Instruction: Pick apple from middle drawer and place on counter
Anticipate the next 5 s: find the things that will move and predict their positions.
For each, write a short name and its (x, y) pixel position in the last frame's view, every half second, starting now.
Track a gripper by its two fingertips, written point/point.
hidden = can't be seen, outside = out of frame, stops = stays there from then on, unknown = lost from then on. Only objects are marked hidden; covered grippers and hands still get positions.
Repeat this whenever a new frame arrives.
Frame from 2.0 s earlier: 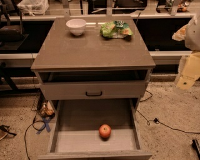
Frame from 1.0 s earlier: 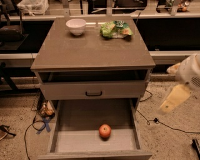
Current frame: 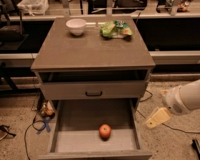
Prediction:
robot gripper: (144, 127)/(160, 92) (128, 136)/(141, 105) (120, 139)/(132, 110) (120, 139)/(131, 109) (120, 140)/(128, 109) (118, 140)/(124, 110) (116, 141)/(119, 111) (113, 143)/(116, 114) (111, 145)/(112, 117) (108, 147)/(109, 118) (107, 148)/(108, 119)

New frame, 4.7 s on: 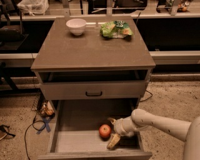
red apple: (105, 131) (105, 131) (105, 131) (105, 131) (106, 131) (111, 125) (116, 119) (117, 119) (127, 111) (134, 107) (139, 98)
robot gripper: (107, 148)/(108, 119) (107, 148)/(107, 119) (106, 147)/(107, 119) (104, 142)/(106, 122) (104, 139)/(106, 124) (109, 133)/(111, 117) (114, 128)/(116, 111) (115, 127)/(117, 110) (125, 120)/(127, 103) (131, 115)/(134, 98) (136, 107)/(140, 89)

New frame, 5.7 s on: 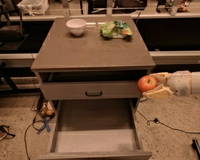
red apple: (147, 84) (147, 81) (150, 66) (149, 47) (142, 38) (137, 36) (132, 38) (130, 41) stops
robot gripper: (143, 94)/(149, 75) (142, 90)/(149, 72) (144, 76)/(152, 58) (142, 55)/(152, 41) (136, 46)/(145, 32) (131, 43)/(139, 32) (126, 44)/(134, 33) (124, 46)/(131, 36) (122, 48)/(129, 38) (122, 49)/(129, 38) (122, 51)/(129, 38)

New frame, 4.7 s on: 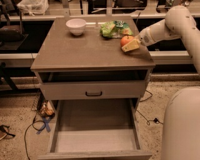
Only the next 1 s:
robot gripper: (122, 49)/(129, 38) (123, 52)/(130, 38) (124, 55)/(132, 36)

